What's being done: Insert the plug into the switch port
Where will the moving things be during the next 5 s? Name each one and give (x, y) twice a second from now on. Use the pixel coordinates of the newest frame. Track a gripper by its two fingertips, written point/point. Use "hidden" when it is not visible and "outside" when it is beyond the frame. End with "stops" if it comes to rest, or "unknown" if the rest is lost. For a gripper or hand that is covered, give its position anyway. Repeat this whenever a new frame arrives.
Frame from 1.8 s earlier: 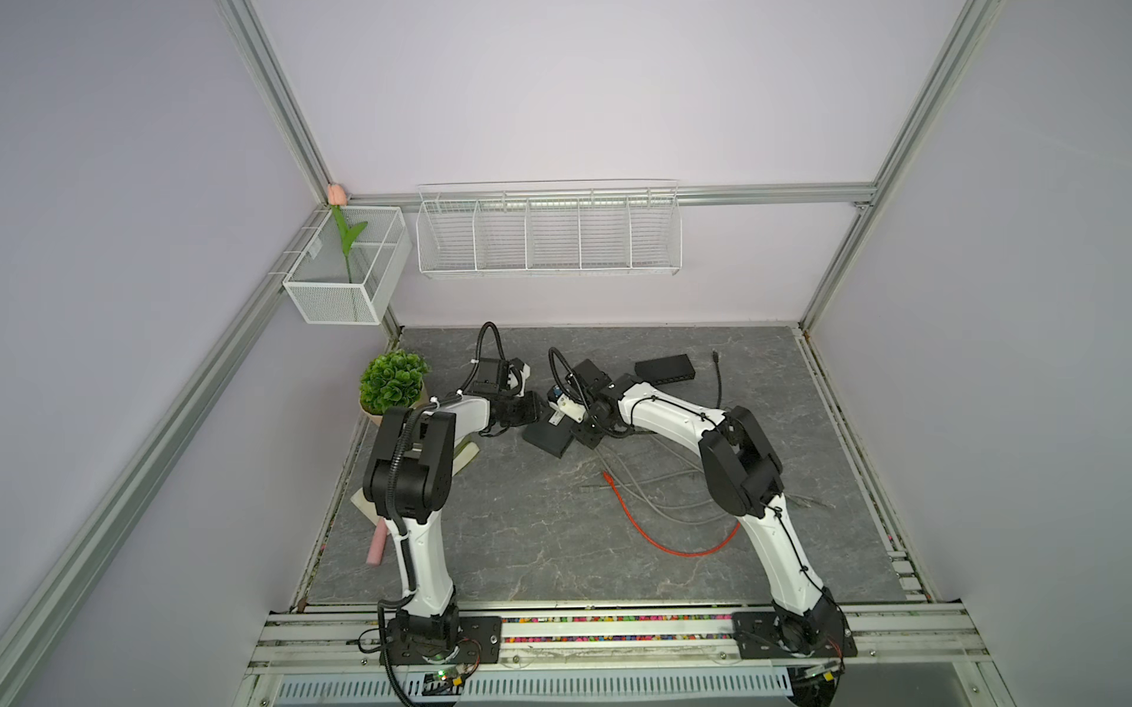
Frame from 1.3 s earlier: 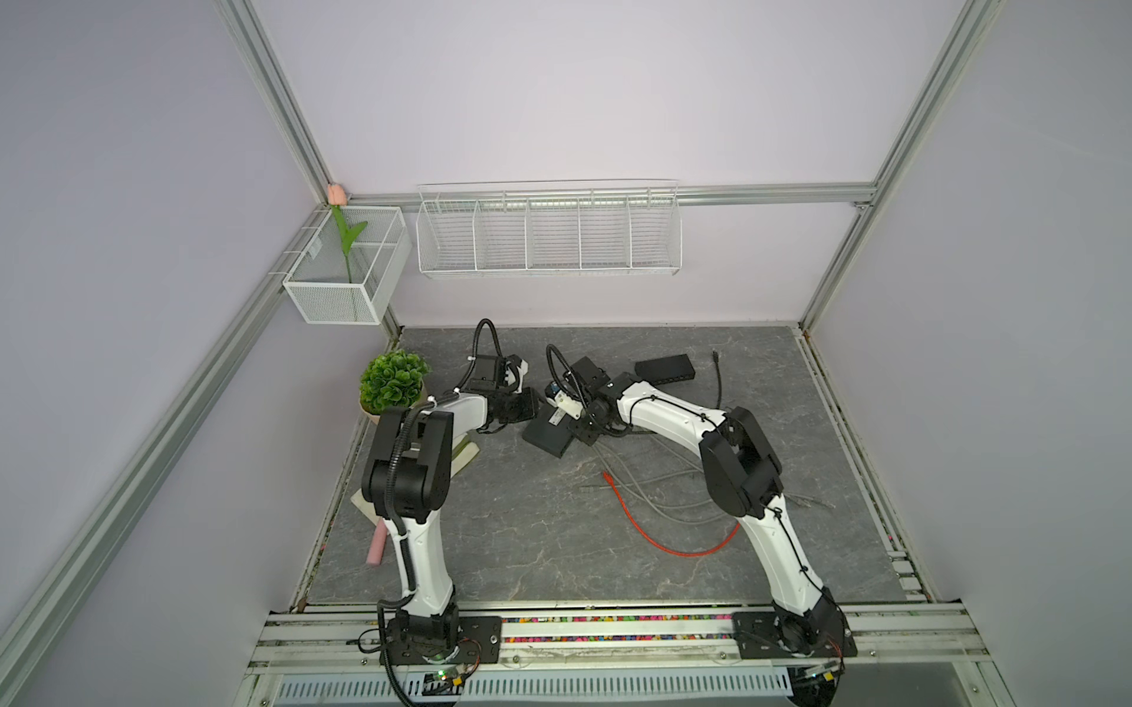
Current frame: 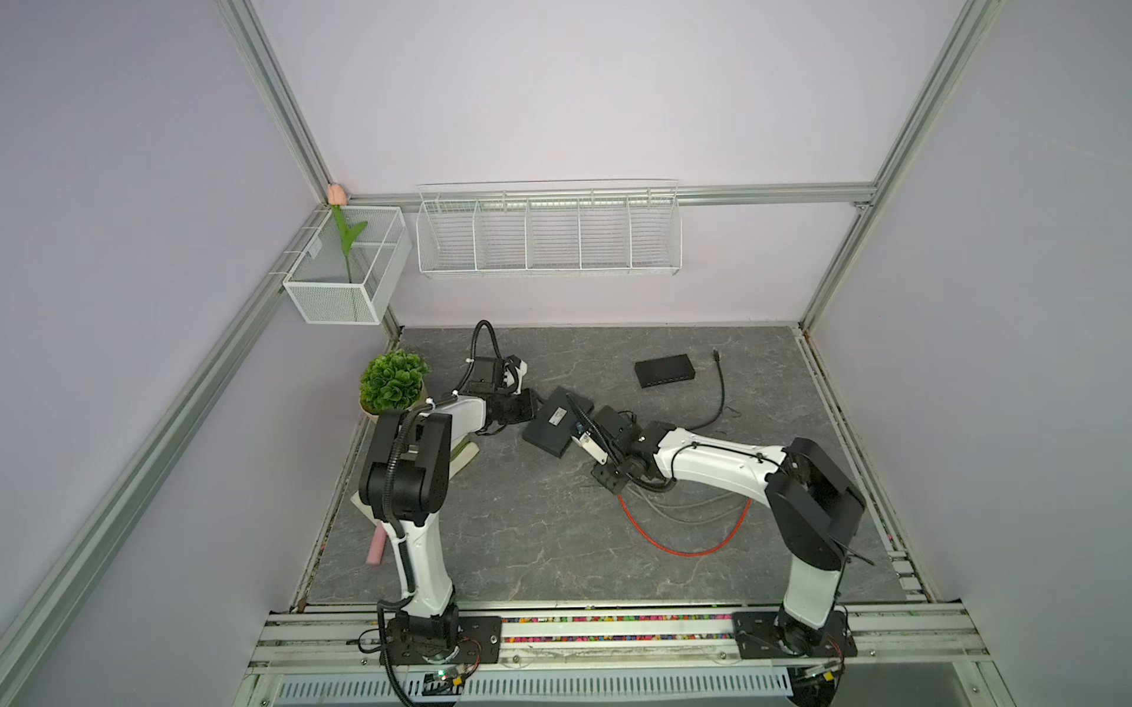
gray ethernet cable: (690, 481) (690, 484) (690, 488) (687, 490) (677, 499) stops
left gripper: (538, 414)/(540, 399) (538, 414)/(540, 399) (538, 414)/(540, 399) (538, 412)/(540, 398) (536, 412)/(538, 398) (535, 412)/(537, 397) (534, 412)/(536, 396) (548, 414)/(548, 396) (563, 422)/(567, 402) (570, 432)/(582, 411) (574, 436)/(590, 416)
right gripper: (600, 483)/(612, 486) (604, 487)/(616, 490) (610, 497)/(624, 502) (612, 492)/(626, 499) (601, 511)/(613, 513) (594, 503)/(603, 506) (578, 492)/(585, 496) (593, 461)/(597, 461) (604, 435)/(606, 431) stops

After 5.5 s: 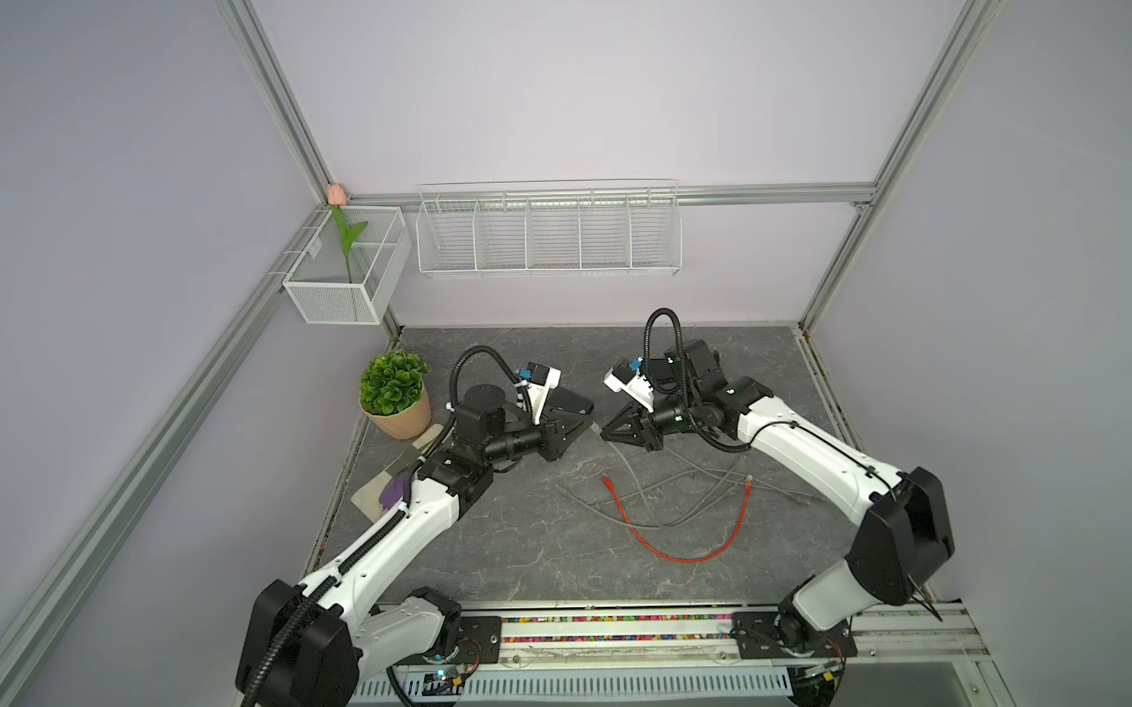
left gripper: (575, 435)/(592, 417) (575, 435)/(592, 417) (566, 437)/(577, 419) (564, 438)/(573, 420) (542, 422)/(549, 405) (517, 401)/(522, 384) (527, 399)/(534, 389) (532, 399)/(540, 391) (532, 406)/(537, 396) stops

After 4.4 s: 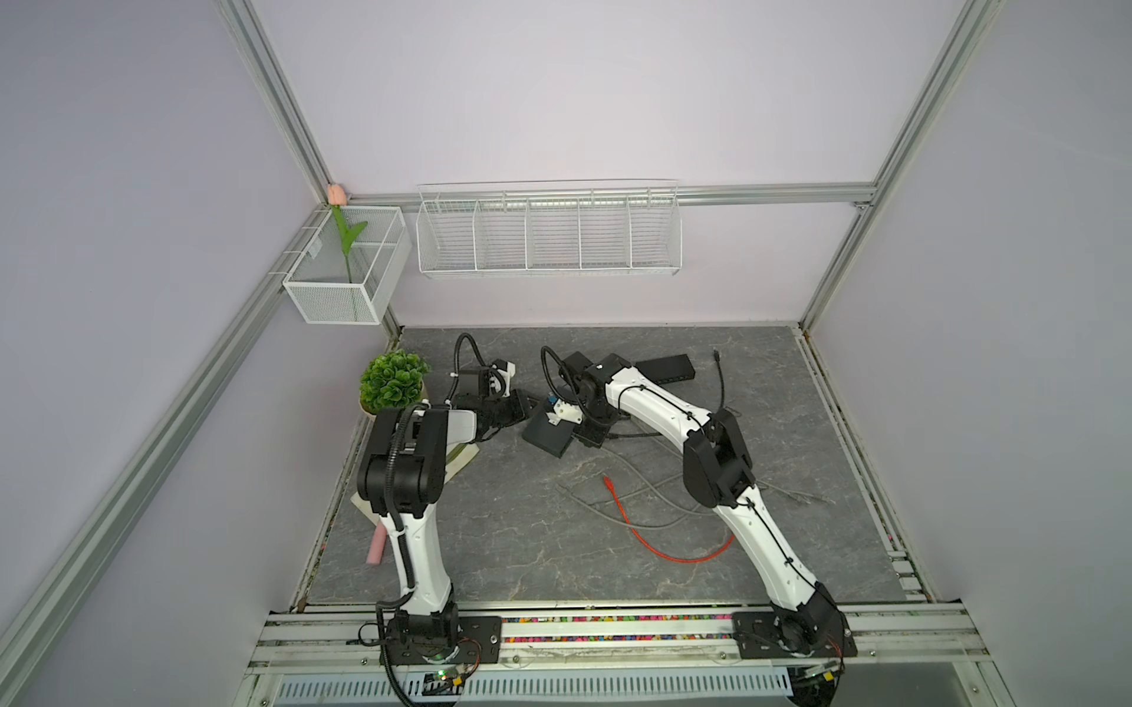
left gripper: (532, 412)/(536, 399) (534, 413)/(537, 401) (535, 415)/(539, 402) (536, 417)/(540, 405) (534, 419)/(538, 407) (527, 412)/(532, 400) (542, 409)/(547, 398) (550, 417)/(554, 405) (555, 419)/(558, 407) stops

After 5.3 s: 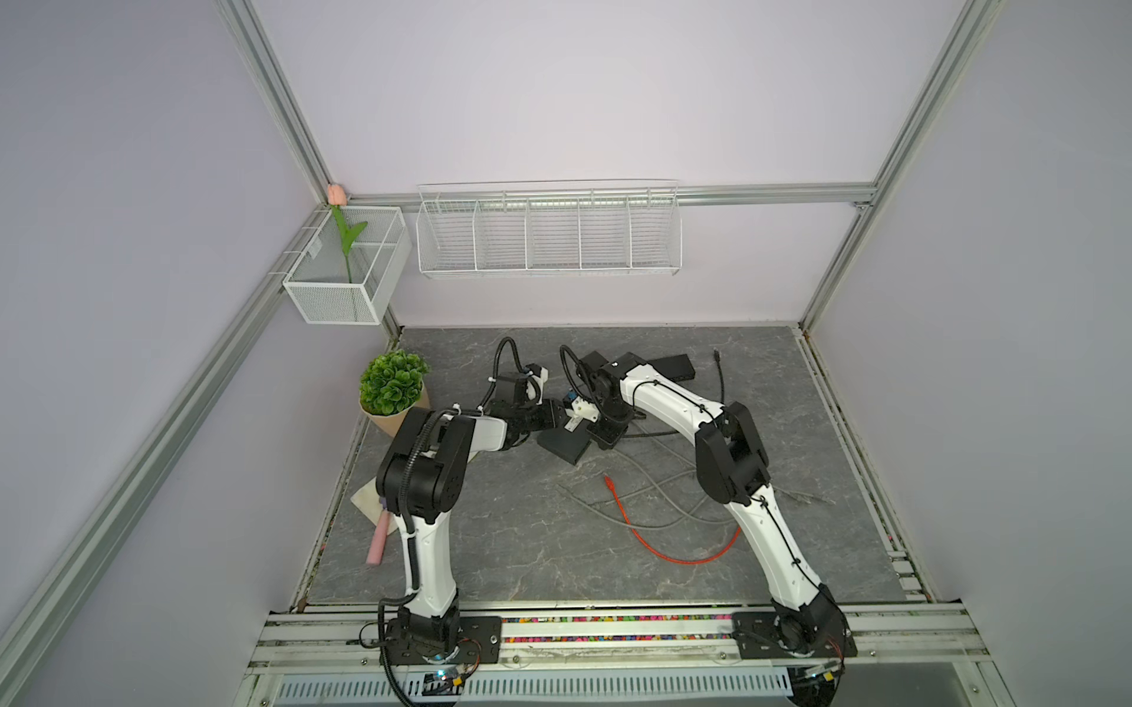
red ethernet cable: (679, 528) (679, 528) (679, 528) (679, 528) (679, 528) (679, 528) (682, 525) (676, 506) (656, 501) stops
gray ethernet cable: (676, 500) (676, 500) (676, 500) (676, 500) (676, 500) (676, 500) (676, 499) (665, 500) (682, 558) stops
left gripper: (561, 421)/(564, 408) (561, 421)/(564, 408) (562, 422)/(564, 408) (558, 421)/(560, 407) (537, 417)/(537, 399) (532, 431)/(532, 412) (543, 453)/(542, 433) (548, 460)/(548, 437) (567, 428)/(562, 410) (573, 451)/(584, 425) (574, 450)/(591, 422)
right gripper: (598, 444)/(603, 440) (597, 442)/(602, 439) (597, 441)/(602, 438) (597, 440)/(603, 438) (601, 440)/(610, 442) (608, 465)/(619, 471) (609, 495)/(621, 501) (605, 460)/(610, 454) (597, 445)/(600, 439) (594, 437)/(598, 432) (594, 437)/(599, 429)

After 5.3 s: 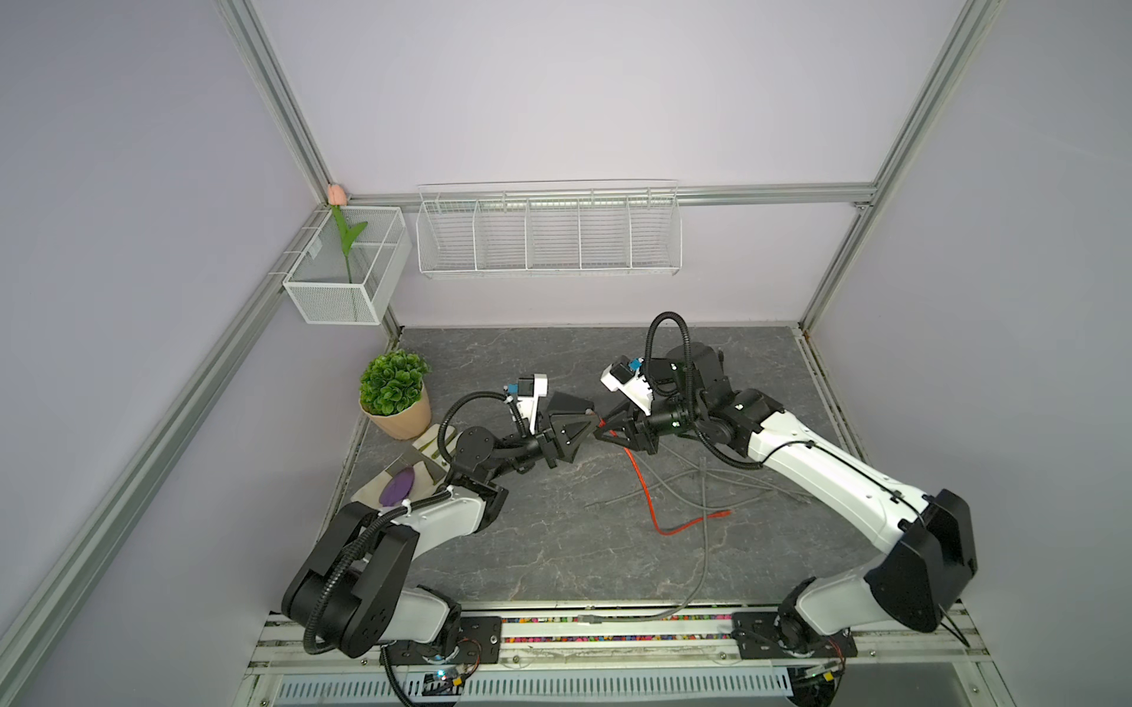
red ethernet cable: (654, 493) (659, 494) (661, 495) (659, 495) (660, 495) (666, 502) (672, 509) stops
left gripper: (575, 449)/(594, 419) (575, 441)/(591, 416) (575, 436)/(587, 416) (575, 437)/(586, 417) (570, 442)/(577, 415) (545, 437)/(551, 410) (526, 421)/(533, 403) (531, 412)/(538, 397) (536, 421)/(541, 407) stops
right gripper: (594, 437)/(600, 428) (605, 447)/(612, 432) (610, 449)/(616, 443) (603, 445)/(609, 440) (603, 444)/(608, 438) (603, 449)/(608, 445) (595, 455)/(601, 451) stops

